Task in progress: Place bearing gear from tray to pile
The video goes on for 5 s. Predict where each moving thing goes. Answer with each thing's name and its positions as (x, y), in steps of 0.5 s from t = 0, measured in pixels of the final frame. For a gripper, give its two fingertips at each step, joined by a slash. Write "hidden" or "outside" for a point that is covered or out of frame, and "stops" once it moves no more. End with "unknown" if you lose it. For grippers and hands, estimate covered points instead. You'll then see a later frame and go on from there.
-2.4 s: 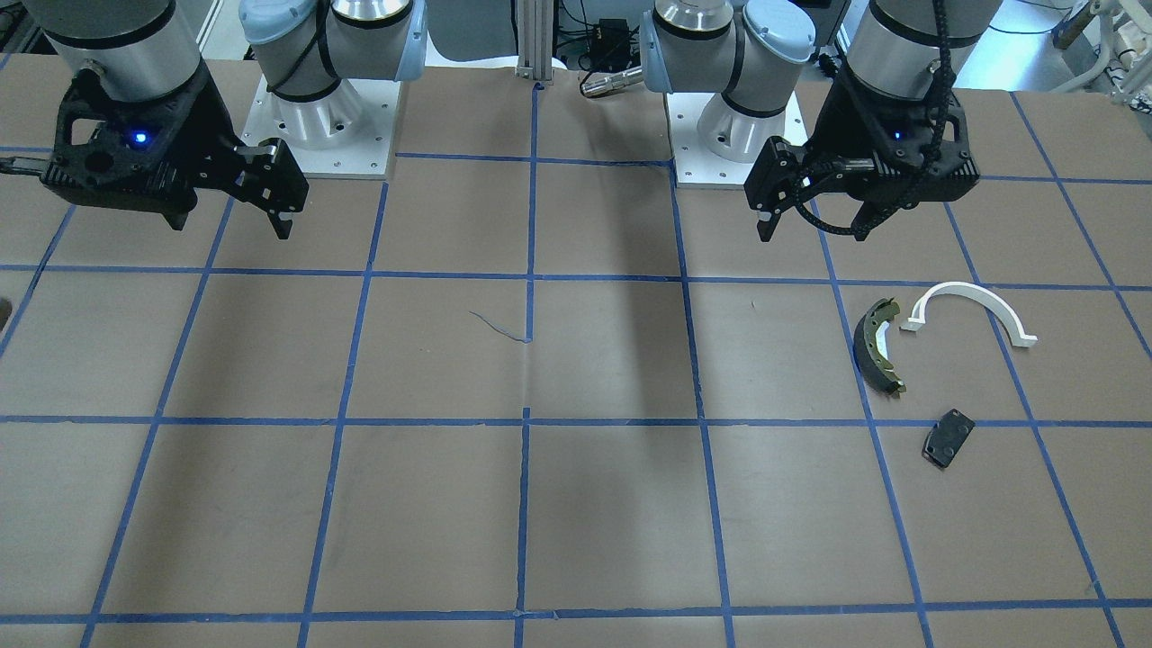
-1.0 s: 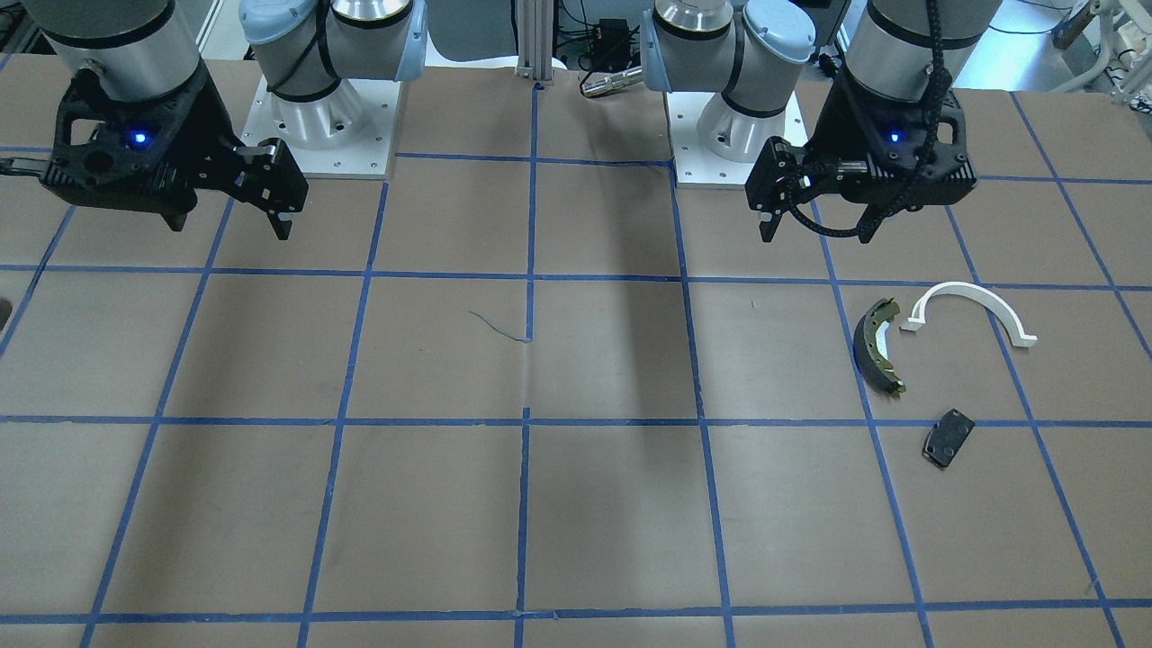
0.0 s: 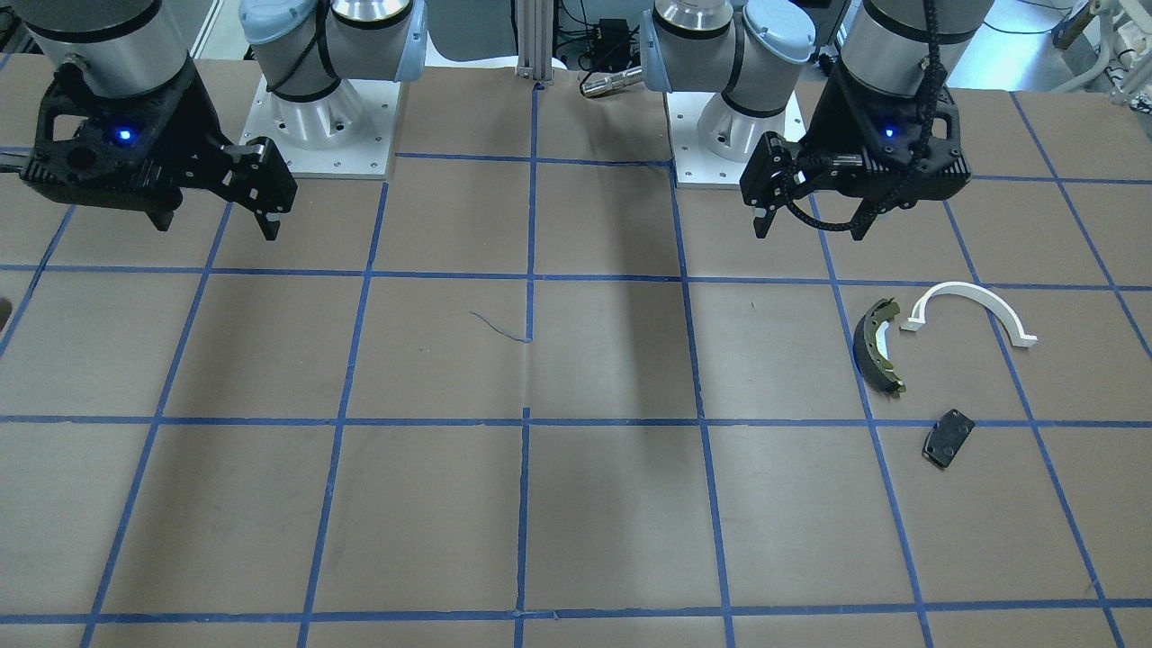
robot's right gripper: (271, 233)/(172, 224) (206, 240)/(103, 245) (62, 242)/outside outside outside outside outside outside outside outside outside

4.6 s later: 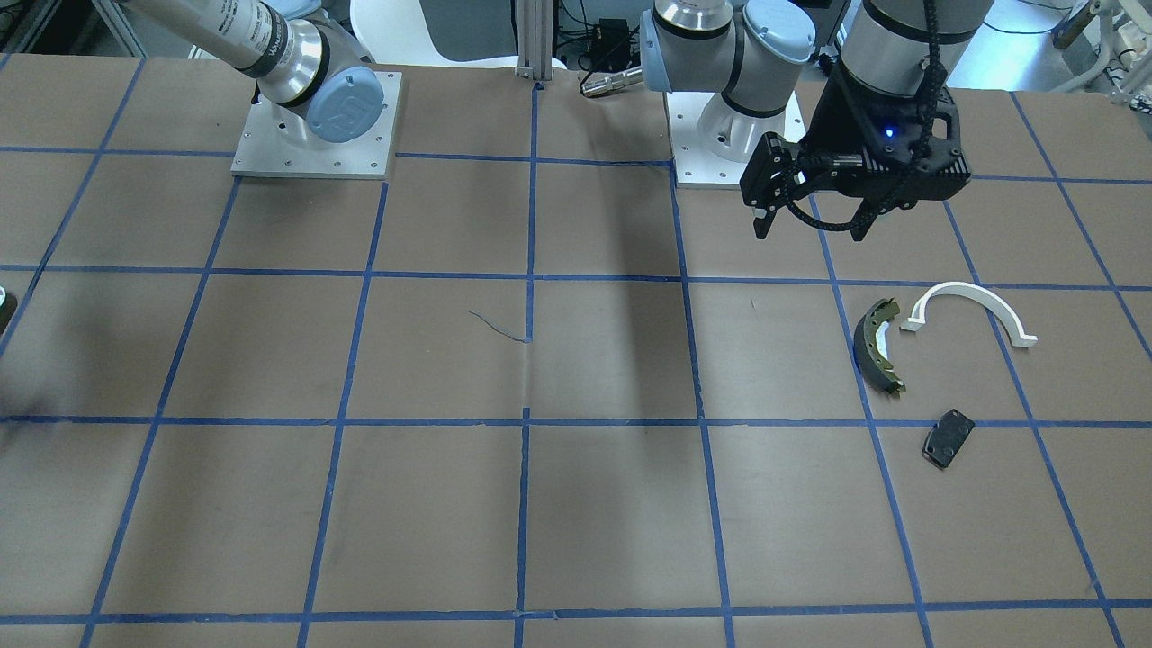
robot's left gripper: (848, 237)/(761, 235) (848, 237)/(761, 234) (848, 236)/(761, 234) (848, 236)/(761, 234) (849, 236)/(761, 234) (848, 236)/(761, 234) (849, 236)/(761, 234) (848, 237)/(761, 234) (849, 237)/(762, 235) (844, 257)/(757, 257) (725, 343)/(640, 339)
robot's right gripper: outside outside outside (28, 364)/(8, 376) (214, 349)/(193, 357) (414, 356)/(396, 360) (526, 378)/(509, 380) (545, 383)/(526, 385) (532, 386)/(466, 394) (344, 377)/(263, 389) (91, 359)/(0, 382)

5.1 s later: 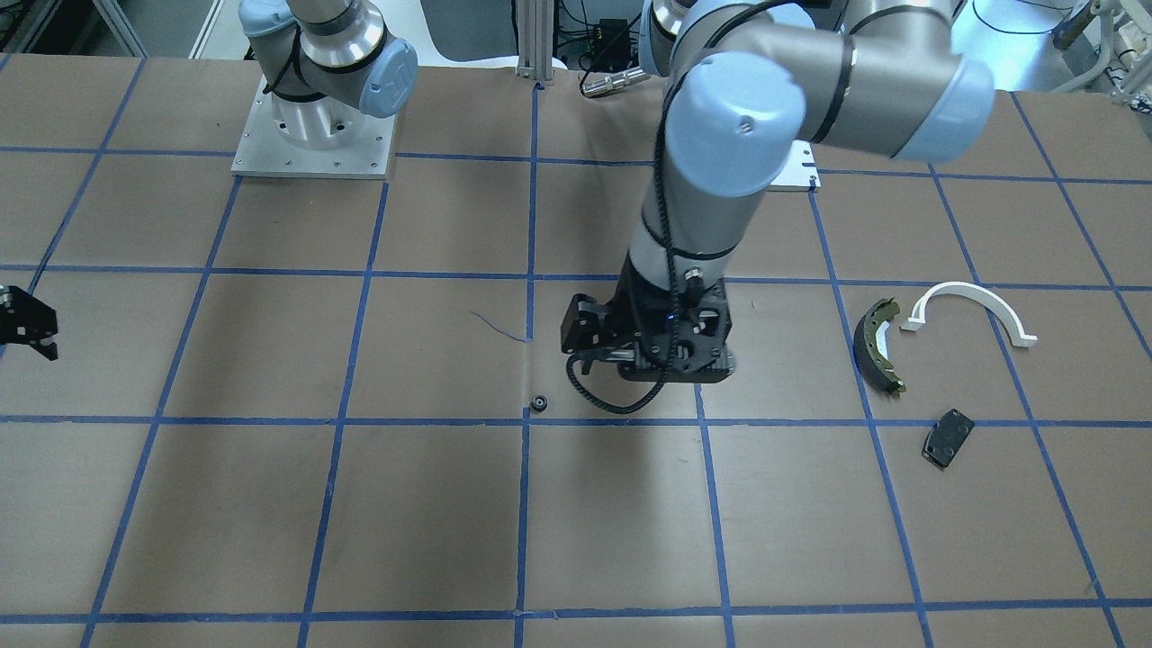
robot's left gripper: (677, 366)/(595, 364) (592, 400)/(519, 399) (576, 403)/(509, 403) (575, 397)/(518, 400) (568, 400)/(523, 403) (560, 403)/(527, 405) (555, 406)/(538, 406) (663, 421)/(645, 421) (856, 426)/(837, 425) (995, 412)/(977, 409) (1028, 426)/(1011, 422)
robot's right gripper: (51, 356)/outside outside outside outside outside outside outside outside outside outside outside

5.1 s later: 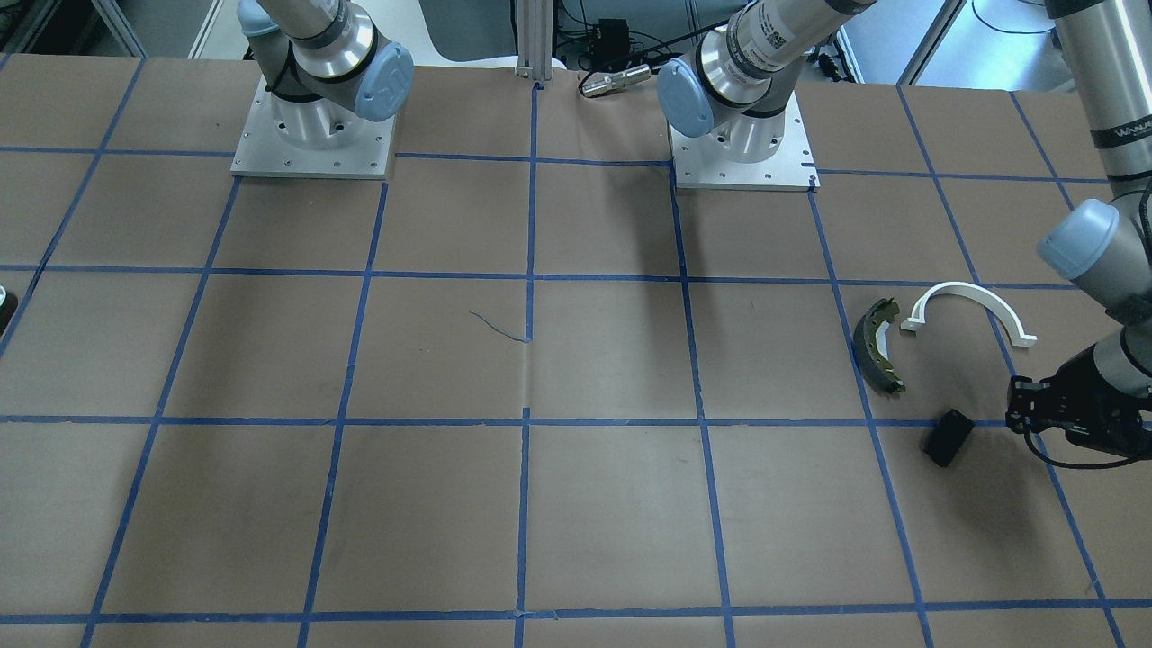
robot's left gripper: (1026, 427)/(1009, 423) (1065, 424)/(1000, 410) (1029, 426)/(960, 415) (945, 423)/(876, 414) (889, 410)/(822, 403) (835, 403)/(769, 399) (728, 412)/(661, 411) (603, 409)/(539, 404) (560, 428)/(499, 425) (559, 429)/(505, 427) (550, 424)/(512, 422)
robot's right gripper: outside (189, 417)/(168, 421) (404, 400)/(385, 401) (521, 400)/(504, 399) (534, 414)/(504, 411) (453, 425)/(377, 419) (271, 358)/(176, 348) (284, 319)/(191, 302) (310, 276)/(217, 258) (296, 286)/(198, 271) (296, 289)/(197, 275)

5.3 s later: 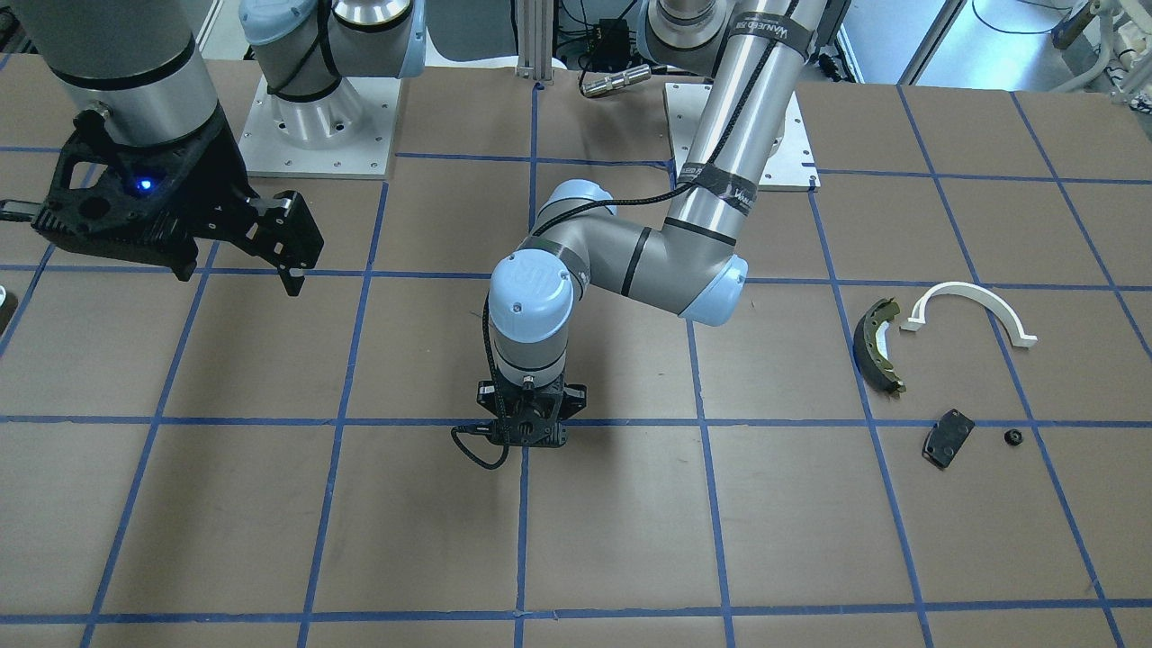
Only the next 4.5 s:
robot's left gripper: (544, 424)/(519, 423) (570, 423)/(553, 423) (723, 415)/(705, 413) (890, 402)/(873, 399) (958, 406)/(941, 403) (966, 423)/(949, 420) (980, 424)/(939, 417) (976, 416)/(907, 409) (847, 348)/(772, 350) (853, 216)/(766, 217)
robot's right gripper: (293, 287)/(193, 272) (294, 284)/(195, 270) (297, 283)/(197, 270) (300, 283)/(201, 270) (304, 281)/(205, 269) (308, 281)/(208, 270) (311, 271)/(211, 260) stops

